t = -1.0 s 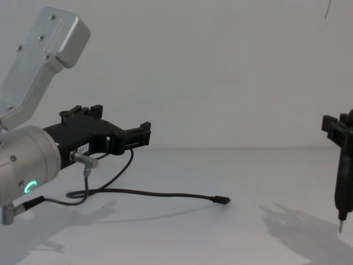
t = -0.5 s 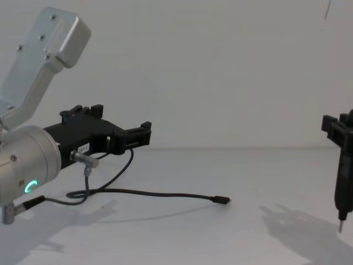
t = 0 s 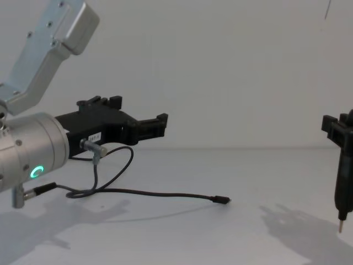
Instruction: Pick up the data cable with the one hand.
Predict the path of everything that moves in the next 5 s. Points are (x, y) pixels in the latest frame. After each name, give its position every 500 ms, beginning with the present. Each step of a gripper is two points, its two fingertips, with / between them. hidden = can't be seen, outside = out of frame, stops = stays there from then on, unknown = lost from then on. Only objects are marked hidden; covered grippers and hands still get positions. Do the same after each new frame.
black data cable: (130, 180) (130, 180) (130, 180) (130, 180) (130, 180) (130, 180) (130, 180) (129, 180) (129, 180) (141, 176) (146, 177)
left gripper: (164, 120)/(117, 102) (181, 121)/(140, 101) (188, 139)/(157, 115) (178, 175)/(158, 146) (160, 206)/(148, 173) (161, 205)/(146, 171) (160, 211)/(146, 176) (156, 207)/(148, 184) (153, 202)/(151, 191) (159, 187)/(160, 181) (154, 179)/(156, 173)

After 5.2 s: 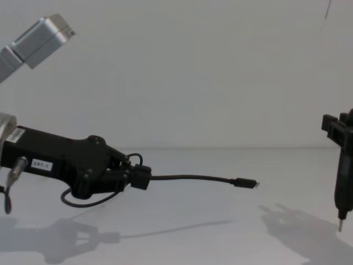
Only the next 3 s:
black data cable: (143, 180) (137, 186) (135, 187) stops
black voltage tester pen: (346, 169) (337, 136) (319, 128) (299, 125) (282, 125) (282, 134) (282, 137)
left gripper: (148, 181)/(149, 173) (137, 187)/(139, 179) (134, 189)/(136, 181) (132, 190)/(135, 182) stops
right gripper: (325, 123)/(343, 119) (319, 89)/(338, 88) (304, 79)/(320, 78) (286, 75)/(301, 74) (271, 75)/(285, 73) (272, 85)/(284, 83) (272, 88)/(285, 87)

